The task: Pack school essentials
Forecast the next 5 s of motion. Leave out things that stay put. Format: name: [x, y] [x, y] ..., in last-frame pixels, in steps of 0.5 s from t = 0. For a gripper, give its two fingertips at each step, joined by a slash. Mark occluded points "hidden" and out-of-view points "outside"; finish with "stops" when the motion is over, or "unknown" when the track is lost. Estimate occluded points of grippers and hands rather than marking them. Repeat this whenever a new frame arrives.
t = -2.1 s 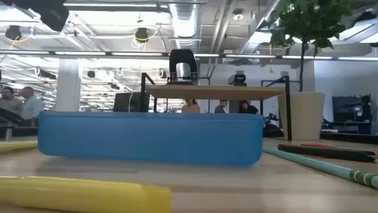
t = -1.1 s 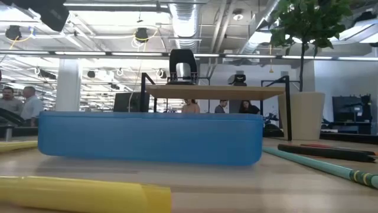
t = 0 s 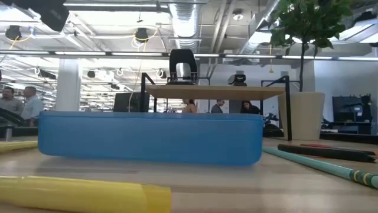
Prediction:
robot's left gripper: [65, 2]/[65, 2] [65, 2]/[65, 2] [65, 2]/[65, 2] [65, 2]/[65, 2] [65, 2]/[65, 2] [65, 2]/[65, 2] outside outside [104, 29]/[104, 29] [80, 90]/[80, 85] [41, 113]/[45, 109]

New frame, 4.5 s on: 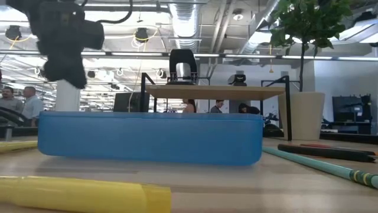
yellow pen: [18, 146] [18, 146] [18, 146] [17, 146] [16, 146] [35, 136] [76, 114] [117, 93] [117, 124] [117, 149] [117, 149]
robot's left gripper: [80, 90]/[80, 85] [41, 113]/[45, 109] [24, 132]/[26, 131] [8, 151]/[10, 151] [14, 153]/[14, 153] [39, 129]/[39, 129] [90, 68]/[90, 68] [130, 94]/[130, 94] [142, 109]/[140, 108] [157, 93]/[149, 90] [153, 9]/outside

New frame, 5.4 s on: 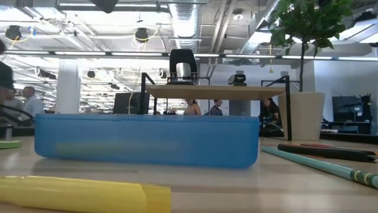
robot's right gripper: outside outside outside outside outside [304, 24]/[302, 30] [352, 82]/[351, 86] [342, 83]/[341, 87] [340, 84]/[340, 87] [337, 85]/[337, 88] [337, 85]/[336, 89]

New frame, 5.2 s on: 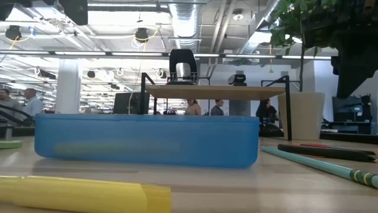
orange pencil: [361, 155] [361, 155] [361, 155] [362, 155] [363, 154] [346, 114] [254, 130] [162, 146] stops
robot's right gripper: [339, 83]/[339, 91] [346, 108]/[349, 115] [373, 147]/[374, 149] outside [373, 145]/[374, 145] [335, 105]/[335, 105] [213, 46]/[213, 46] [161, 67]/[161, 68] [208, 41]/[208, 43] [332, 76]/[331, 79] outside

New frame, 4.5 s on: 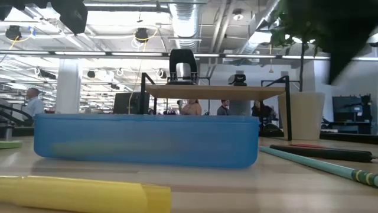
robot's right gripper: [332, 76]/[331, 79] outside outside outside outside outside outside outside outside outside outside

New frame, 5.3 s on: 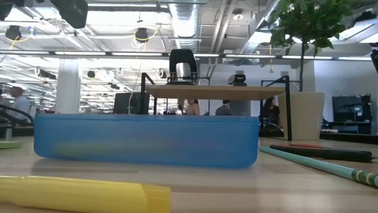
robot's right gripper: outside outside outside outside outside outside outside outside outside outside [270, 11]/[270, 11]

